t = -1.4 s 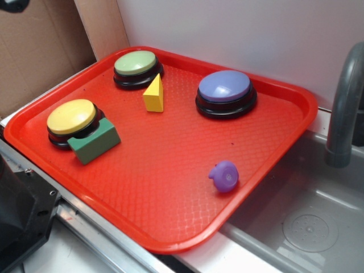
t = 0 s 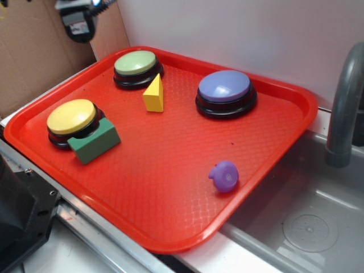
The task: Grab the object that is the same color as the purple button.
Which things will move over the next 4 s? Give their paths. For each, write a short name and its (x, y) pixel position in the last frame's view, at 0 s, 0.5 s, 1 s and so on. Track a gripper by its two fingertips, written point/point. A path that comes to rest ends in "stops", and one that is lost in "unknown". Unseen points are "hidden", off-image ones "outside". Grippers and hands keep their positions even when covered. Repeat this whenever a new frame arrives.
small purple rubber duck: (225, 176) (225, 176) (225, 176) (225, 176) (226, 176) (226, 176) (208, 152) (171, 105) hidden
robot's right gripper: (100, 11)/(96, 36) (180, 30)/(155, 61) (243, 89)/(208, 122) (251, 138)/(218, 172) (249, 163)/(216, 194) (247, 175)/(223, 197) (232, 165)/(211, 186) (168, 89)/(160, 107) (111, 42)/(114, 53)

